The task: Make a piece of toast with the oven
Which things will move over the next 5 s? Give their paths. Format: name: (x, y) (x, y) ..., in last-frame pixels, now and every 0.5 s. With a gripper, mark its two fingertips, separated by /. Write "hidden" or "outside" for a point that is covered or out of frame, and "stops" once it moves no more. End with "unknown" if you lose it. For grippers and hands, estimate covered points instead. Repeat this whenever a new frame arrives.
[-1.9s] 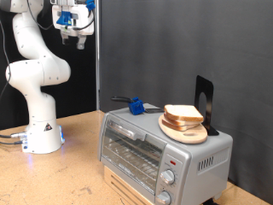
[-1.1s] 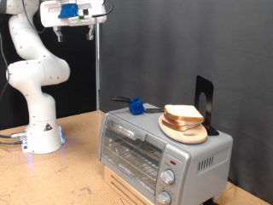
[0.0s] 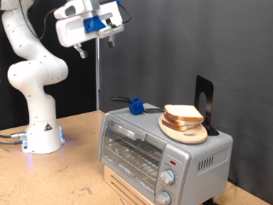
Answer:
glass toaster oven door: (131, 154) (131, 154) (131, 154) (131, 154) (131, 154) (131, 154) (131, 154) (130, 154) (129, 154) (127, 155) (123, 157)
gripper: (89, 56)/(108, 49) (108, 72)/(127, 64) (104, 74)/(122, 65) (92, 88)/(111, 78) (88, 96)/(107, 86) (90, 109)/(109, 100) (93, 124)/(111, 115) (92, 132)/(110, 123) (89, 137)/(108, 129) (83, 145)/(102, 137) (74, 150)/(94, 142)

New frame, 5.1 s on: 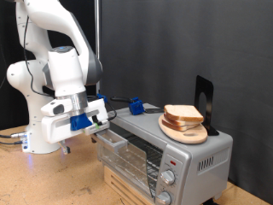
glass toaster oven door: (122, 158) (120, 159) (120, 160) (122, 157) (129, 155) (131, 154) (131, 154) (131, 154) (130, 154) (127, 155) (122, 158)
gripper: (72, 151)/(92, 143) (66, 154)/(86, 146) (65, 154)/(85, 146) (68, 150)/(87, 141) (77, 139)/(96, 130) (93, 122)/(111, 112) (97, 121)/(115, 113) (94, 130)/(112, 122) (92, 131)/(111, 124) (85, 134)/(104, 126) (74, 139)/(94, 132)

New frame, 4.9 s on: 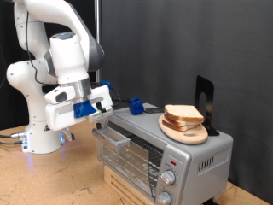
glass toaster oven door: (123, 157) (117, 162) (112, 170) (108, 179) (105, 186) (104, 188) (103, 191) stops
gripper: (76, 138)/(96, 130) (64, 147)/(85, 139) (51, 159)/(73, 153) (40, 176)/(63, 171) (38, 192)/(62, 187) (39, 198)/(63, 192) (34, 197)/(58, 192) (31, 194)/(56, 188) (24, 190)/(49, 183) (6, 181)/(33, 171) (13, 151)/(39, 139)

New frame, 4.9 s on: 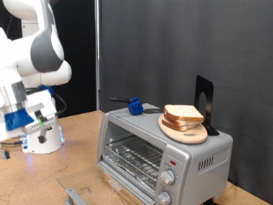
gripper: (11, 157)/(38, 146) (22, 142)/(47, 129) (50, 114)/(67, 102) (65, 100)/(75, 91) (90, 76)/(89, 69) (95, 64)/(93, 59) (114, 51)/(110, 49) (122, 55)/(118, 53) (128, 64)/(124, 61) (134, 78)/(128, 76) (131, 94)/(126, 89)

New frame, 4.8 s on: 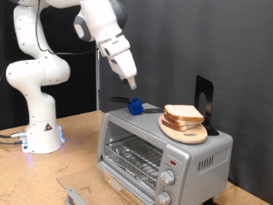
spatula with blue grip block: (136, 106) (136, 106) (136, 106) (136, 106) (136, 106) (136, 106) (135, 105) (134, 104) (132, 98) (129, 89) (129, 85)
gripper: (132, 88)/(127, 85) (133, 99)/(128, 93) (135, 102)/(130, 97) (137, 105)/(131, 100) (137, 107)/(132, 102) (138, 110)/(132, 104) (138, 110)/(133, 104) (136, 109)/(133, 106) (135, 102)/(133, 98) (131, 92)/(128, 90) (129, 89)/(130, 84)

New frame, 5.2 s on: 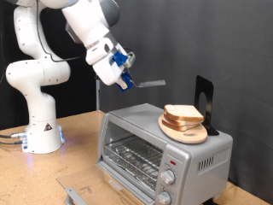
spatula with blue grip block: (128, 82) (114, 84) (101, 92) (103, 96) (105, 100) (110, 102) (116, 102) (121, 101) (124, 102) (127, 102) (130, 101)
gripper: (126, 86)/(129, 81) (110, 88)/(115, 84) (97, 97)/(102, 92) (98, 100)/(104, 96) (102, 105)/(107, 100) (107, 106)/(112, 102) (114, 105)/(119, 101) (120, 106)/(125, 102) (123, 107)/(128, 103) (125, 107)/(130, 103) (128, 105)/(132, 101)

